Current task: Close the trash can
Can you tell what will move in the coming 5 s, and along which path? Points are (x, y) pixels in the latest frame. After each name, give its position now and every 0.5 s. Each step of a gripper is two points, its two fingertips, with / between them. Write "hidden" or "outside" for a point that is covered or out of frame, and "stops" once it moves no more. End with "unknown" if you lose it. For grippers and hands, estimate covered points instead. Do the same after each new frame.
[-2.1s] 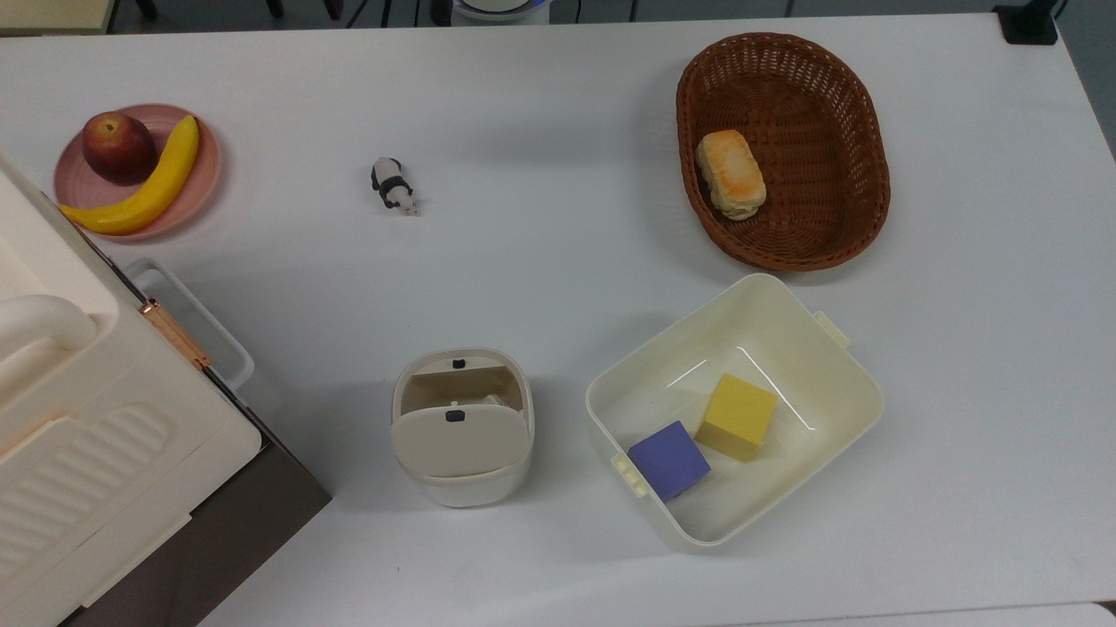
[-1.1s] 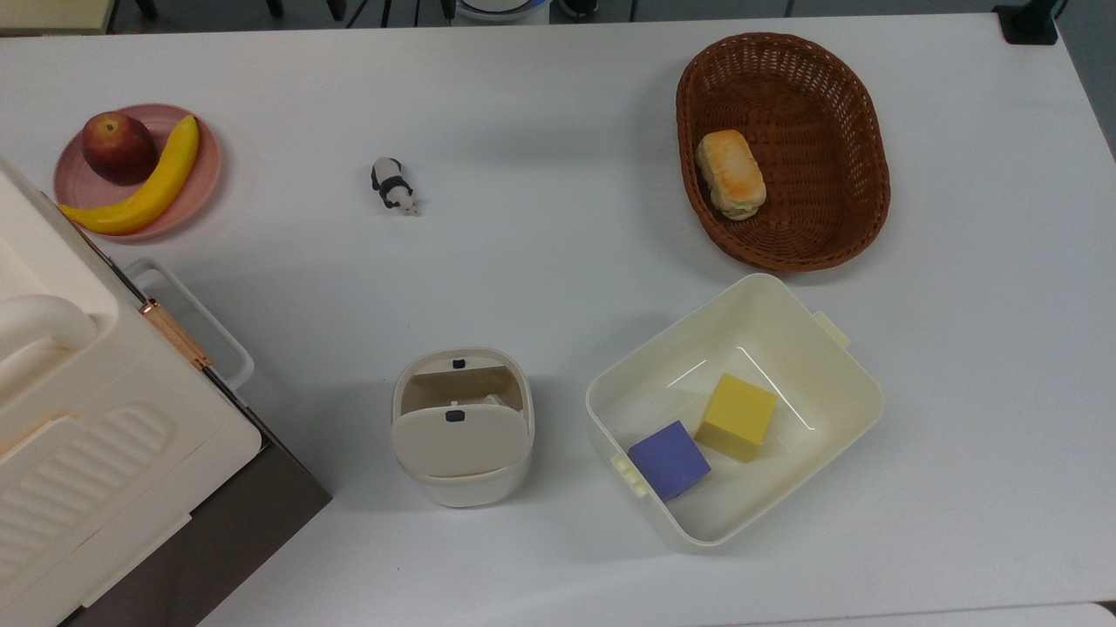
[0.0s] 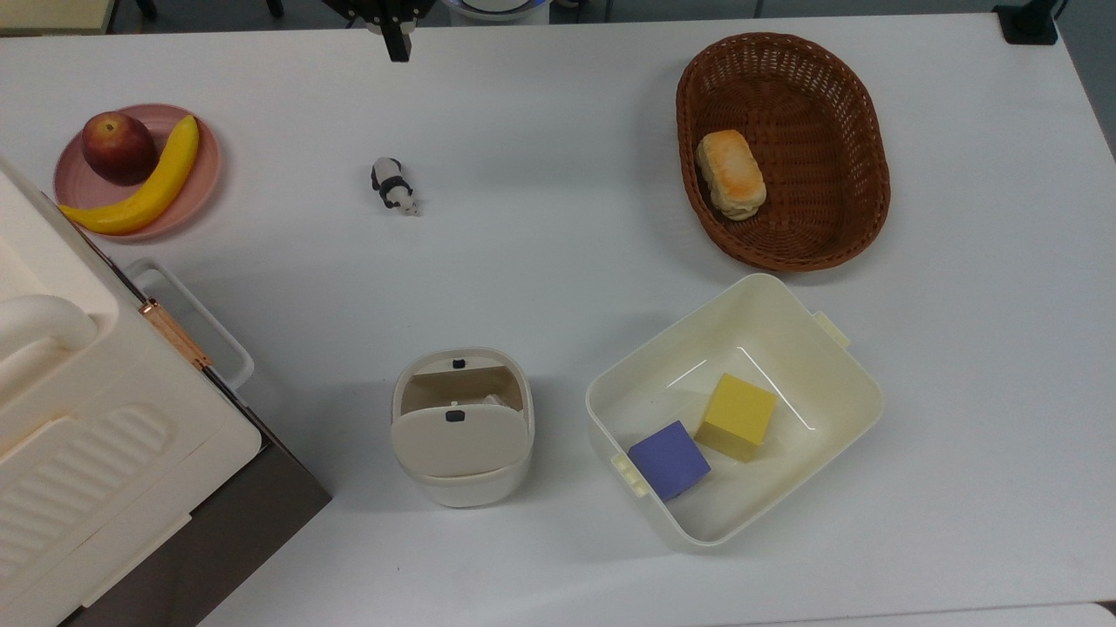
gripper: (401, 59)/(403, 59) (393, 167)/(394, 167) (461, 309)/(462, 309) (459, 370)/(460, 370) (441, 403)/(442, 403) (434, 414)/(435, 414) (432, 424)/(433, 424) (429, 426)/(430, 426) (421, 427)/(422, 427) (427, 424)/(428, 424) (435, 413)/(436, 412)

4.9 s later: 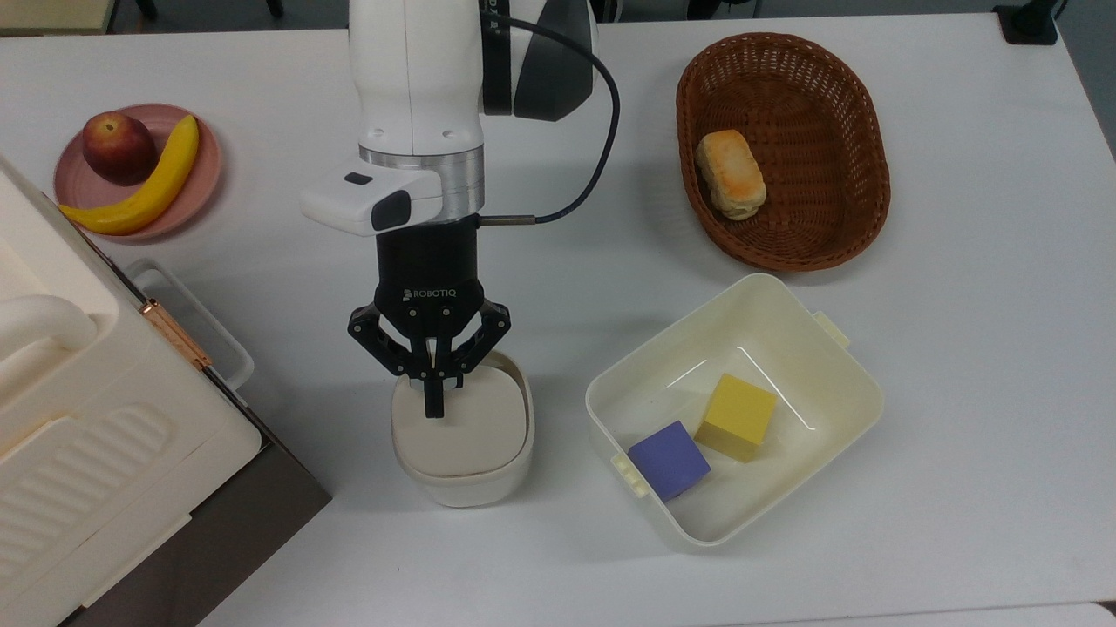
gripper: (435, 414)/(436, 414) (436, 395)/(437, 395) (437, 389)/(438, 389) (441, 384)/(442, 384) (444, 378)/(445, 378) (452, 375)/(453, 375) (453, 376)/(453, 376) (448, 364)/(449, 364) (439, 166)/(452, 165) (408, 69)/(498, 63) (368, 33)/(467, 35)

